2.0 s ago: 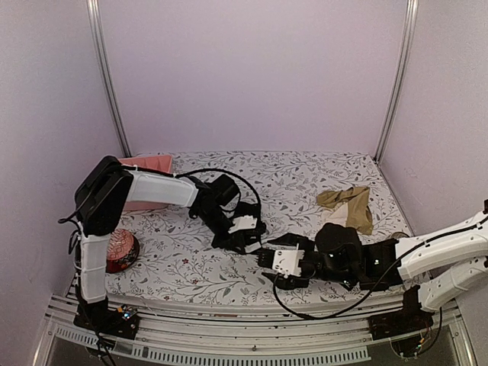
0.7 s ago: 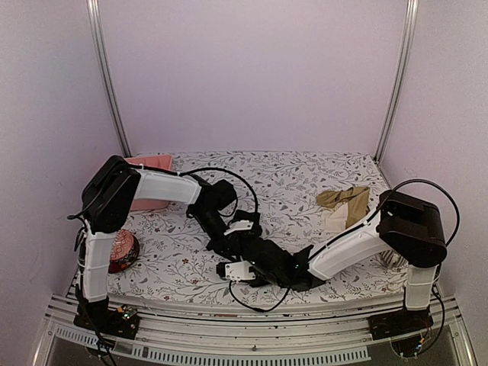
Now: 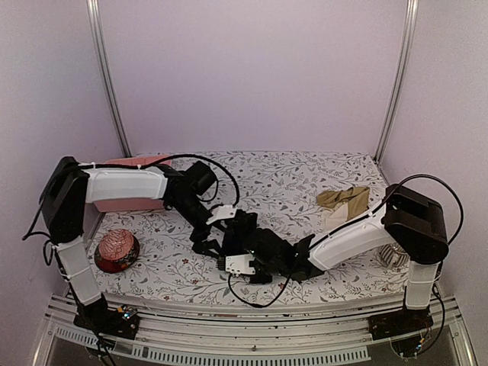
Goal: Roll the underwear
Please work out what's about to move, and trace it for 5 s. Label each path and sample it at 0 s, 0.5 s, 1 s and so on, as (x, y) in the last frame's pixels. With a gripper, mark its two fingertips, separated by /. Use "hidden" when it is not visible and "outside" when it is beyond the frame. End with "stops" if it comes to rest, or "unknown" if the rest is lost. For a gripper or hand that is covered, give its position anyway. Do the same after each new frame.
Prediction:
black underwear: (239, 234) (240, 233) (243, 239) (243, 239) (243, 239) (245, 239) (247, 240) stops
robot's left gripper: (232, 235)/(225, 260) (206, 231)/(203, 265) (217, 244)/(213, 271) (229, 247)/(223, 266) (237, 247)/(232, 258) (237, 250)/(237, 251) (238, 258)/(237, 259) (240, 260)/(239, 262) stops
robot's right gripper: (243, 263)/(243, 262) (244, 257)/(244, 256) (245, 259)/(245, 258) (246, 258)/(246, 257) (246, 258)/(246, 258) (246, 258)/(247, 257) (253, 254)/(256, 248) (269, 261)/(275, 237) (258, 276)/(261, 248) (246, 273)/(246, 256) (248, 265)/(249, 251)

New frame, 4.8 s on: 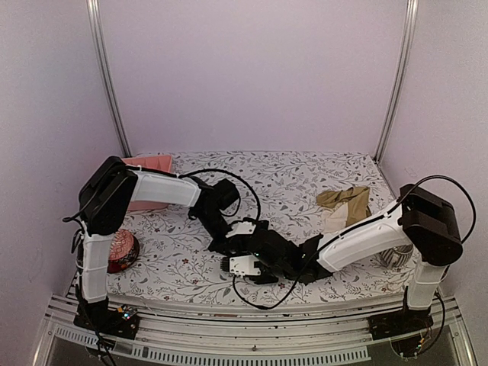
black underwear: (251, 240) (251, 240) (251, 240) (249, 242) (251, 245) (254, 249) (256, 251) (258, 251) (260, 251) (261, 251) (265, 251)
robot's left gripper: (241, 262)/(240, 263) (241, 262)/(240, 263) (240, 262)/(240, 263) (232, 242)/(225, 265) (213, 237)/(207, 268) (218, 240)/(216, 273) (239, 251)/(234, 279) (243, 250)/(242, 272) (247, 249)/(245, 266) (249, 259)/(249, 260) (256, 264)/(255, 266)
robot's right gripper: (248, 268)/(249, 253) (249, 263)/(249, 251) (248, 259)/(249, 255) (244, 265)/(244, 261) (250, 256)/(251, 253) (253, 267)/(254, 265) (256, 265)/(256, 263) (257, 264)/(257, 263) (257, 263)/(258, 262) (258, 264)/(259, 262) (272, 251)/(278, 234)

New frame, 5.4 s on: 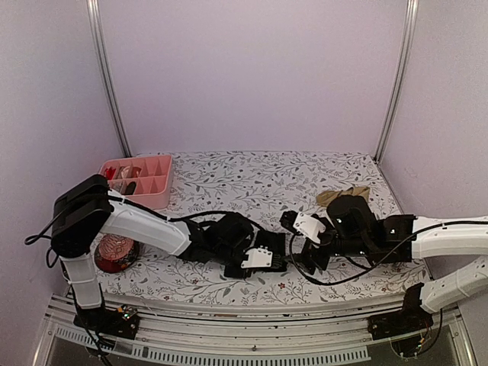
black underwear: (268, 251) (272, 249) (272, 248) (272, 248) (272, 248) (273, 247) (273, 247) (276, 246) (273, 247) (257, 252) (247, 252)
robot's left gripper: (257, 265)/(257, 267) (261, 260)/(261, 262) (262, 260)/(262, 261) (262, 260)/(262, 262) (263, 260)/(262, 262) (262, 259)/(262, 261) (263, 259)/(262, 260) (247, 247)/(246, 273) (231, 227)/(232, 259) (227, 237)/(226, 267) (230, 250)/(227, 275)
robot's right gripper: (284, 258)/(296, 231) (274, 268)/(285, 236) (272, 286)/(274, 263) (269, 268)/(273, 251) (268, 266)/(271, 251) (270, 265)/(273, 251) (272, 259)/(273, 255) (273, 258)/(273, 255) (274, 256)/(275, 253) (247, 266)/(248, 264) (244, 265)/(244, 263)

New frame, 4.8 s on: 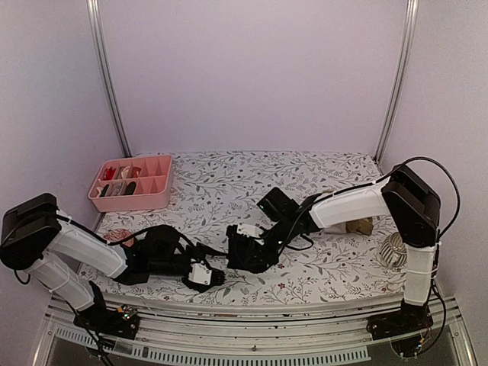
robot's left gripper: (225, 255)/(221, 281) (232, 250)/(231, 273) (234, 254)/(233, 266) (238, 259)/(237, 261) (243, 258)/(242, 261) (242, 258)/(241, 260) (241, 252)/(241, 254) (239, 251)/(239, 252) (238, 251)/(238, 252) (238, 251)/(238, 252) (229, 233)/(228, 253)
robot's right gripper: (245, 265)/(245, 263) (244, 265)/(244, 264) (244, 265)/(244, 264) (248, 268)/(249, 260) (268, 246)/(273, 225) (273, 247)/(281, 219) (260, 267)/(263, 242) (256, 270)/(256, 252) (255, 262)/(256, 243) (253, 254)/(254, 245) (252, 257)/(252, 252)

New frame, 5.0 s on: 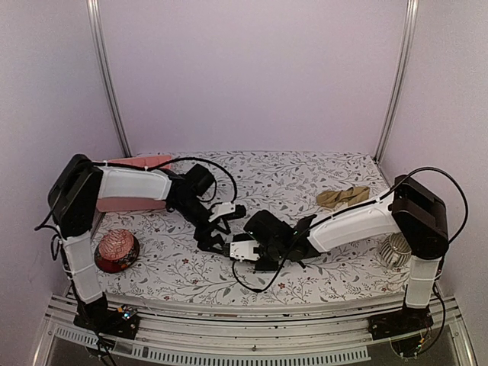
black underwear: (250, 247) (250, 252) (249, 256) (248, 258) (247, 261) (246, 263) (246, 258) (247, 255) (247, 254) (247, 254) (243, 246)
robot's left gripper: (229, 233)/(228, 253) (230, 223)/(229, 245) (233, 233)/(232, 253) (234, 239)/(231, 258) (236, 239)/(231, 257) (228, 238)/(225, 257) (221, 245)/(219, 263) (222, 245)/(222, 261) (226, 249)/(226, 262) (231, 249)/(232, 260) (237, 256)/(237, 263)
robot's right gripper: (252, 257)/(252, 252) (248, 261)/(248, 256) (247, 264)/(247, 260) (246, 266)/(246, 262) (246, 267)/(245, 263) (244, 271)/(244, 266) (245, 266)/(245, 262) stops

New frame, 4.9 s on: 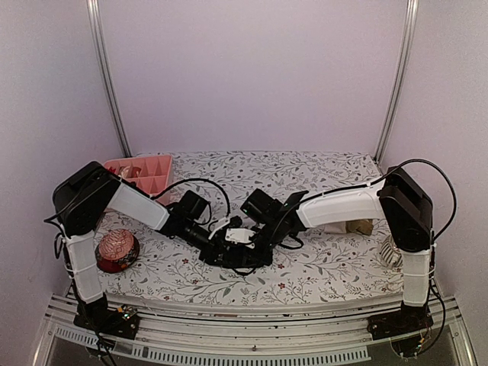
black underwear: (247, 254) (230, 223) (213, 192) (140, 162) (116, 156) (143, 152) (151, 156) (150, 162) (149, 165) stops
robot's left gripper: (237, 255)/(237, 264) (235, 257)/(235, 258) (209, 198)/(210, 200) (119, 151)/(122, 152) (107, 163)/(110, 163) (138, 154)/(140, 153) (144, 159)/(147, 159) (142, 168)/(145, 167) (143, 168)/(146, 167) (148, 172)/(151, 172) (147, 172)/(153, 173)
robot's right gripper: (245, 264)/(246, 260) (245, 270)/(247, 256) (262, 247)/(277, 220) (278, 251)/(298, 227) (283, 235)/(305, 212) (288, 236)/(313, 217) (287, 234)/(312, 215) (287, 235)/(311, 217) (286, 237)/(311, 218) stops

